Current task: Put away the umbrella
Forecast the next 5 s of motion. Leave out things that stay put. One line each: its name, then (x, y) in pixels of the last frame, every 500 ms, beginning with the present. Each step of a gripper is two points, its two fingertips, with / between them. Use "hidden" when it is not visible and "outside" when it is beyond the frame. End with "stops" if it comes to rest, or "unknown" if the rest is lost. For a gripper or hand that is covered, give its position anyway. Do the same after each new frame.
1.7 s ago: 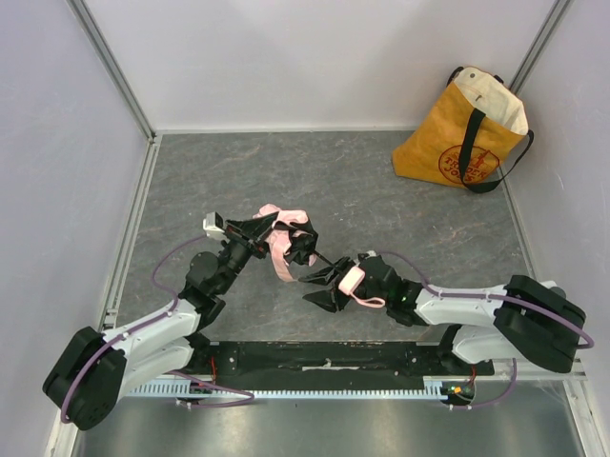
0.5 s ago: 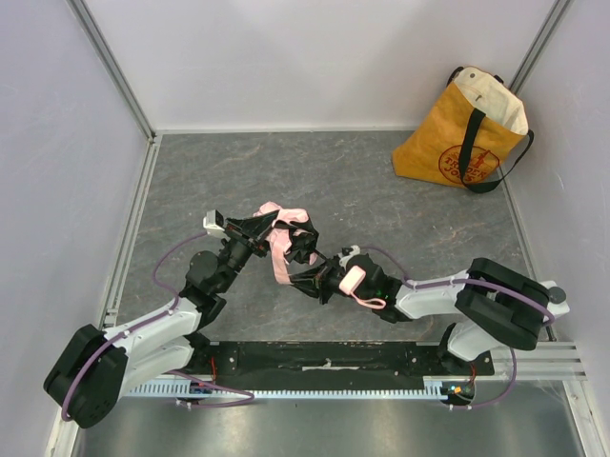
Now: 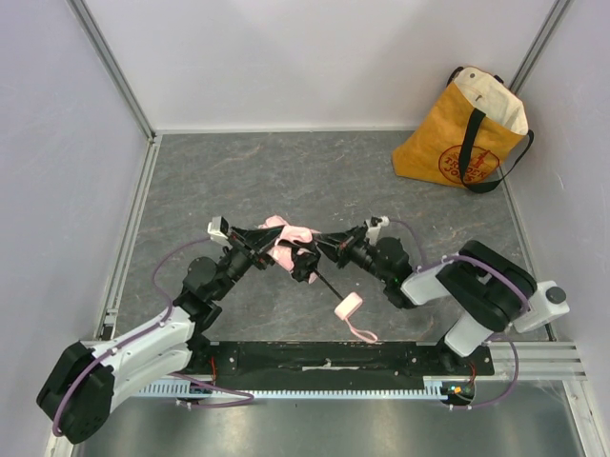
pink folding umbrella: (302, 259) (307, 265) (310, 275) (309, 287) (308, 293) (307, 297) (303, 298) (299, 296) (301, 293) (304, 298) (298, 300)
robot's left gripper: (289, 233)/(285, 227) (295, 246)/(293, 238) (294, 248)/(296, 240) (293, 269)/(298, 259) (292, 269)/(297, 261) (304, 275)/(310, 268) (303, 277)/(311, 272) (292, 268)/(301, 263) (288, 267)/(297, 262) (304, 273)/(313, 270) (302, 277)/(312, 276)
robot's right gripper: (312, 238)/(312, 238) (311, 217)/(311, 217) (310, 231)/(310, 231) (306, 264)/(306, 264) (305, 273)/(305, 273) (313, 289)/(313, 289) (307, 292)/(307, 292) (296, 280)/(296, 280) (296, 275)/(296, 275) (304, 293)/(304, 293) (294, 297)/(294, 297)

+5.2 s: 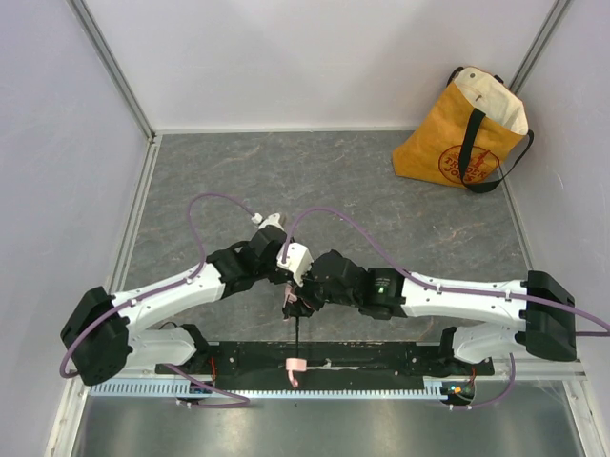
pink folding umbrella: (296, 299) (296, 296) (290, 300) (293, 295) (288, 259) (297, 242) (290, 237) (298, 217) (305, 214) (307, 203) (304, 249)
robot's left gripper: (299, 273)/(309, 271) (292, 267)/(301, 262) (279, 281)/(288, 275) (288, 268)/(296, 262) (282, 233)/(291, 234) (304, 208)/(314, 217) (296, 222)/(305, 231) (304, 181)/(313, 187) (308, 208)/(316, 214) (317, 175)/(325, 182) (316, 241)/(320, 242)
robot's right gripper: (292, 290)/(292, 290) (290, 277)/(290, 277) (278, 291)/(278, 290) (261, 312)/(263, 301) (316, 250)/(338, 232) (340, 252)/(365, 239) (340, 255)/(366, 242) (334, 256)/(360, 242) (337, 254)/(364, 241) (338, 258)/(366, 245) (361, 259)/(391, 248)

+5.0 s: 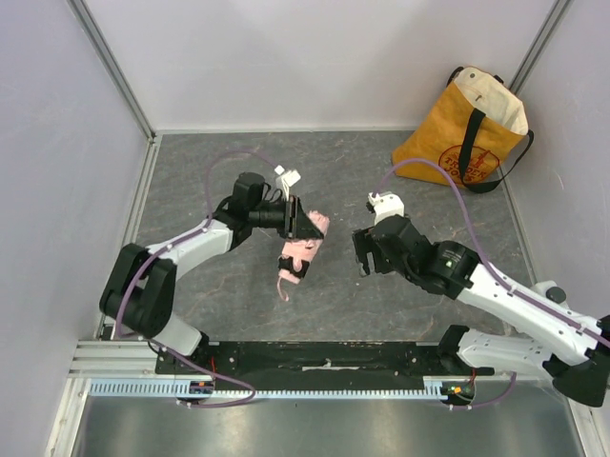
pink folding umbrella: (302, 248) (323, 266) (327, 269) (325, 269) (316, 255) (337, 230) (339, 221) (333, 221) (334, 219) (329, 206) (320, 188)
robot's left gripper: (317, 234)/(322, 235) (307, 244)/(324, 240) (277, 234)/(294, 237) (297, 276)/(312, 276) (294, 252)/(308, 255) (285, 245)/(300, 251) (277, 256)/(293, 262) (287, 252)/(306, 251) (323, 229)/(337, 226) (317, 220)/(326, 217) (289, 196)/(306, 188)
robot's right gripper: (360, 257)/(390, 246) (349, 272)/(375, 261) (335, 268)/(362, 269) (326, 270)/(345, 276) (317, 256)/(325, 257) (359, 225)/(368, 222) (319, 221)/(341, 209) (325, 192)/(352, 191) (346, 220)/(360, 222) (332, 210)/(340, 212) (321, 191)/(340, 195)

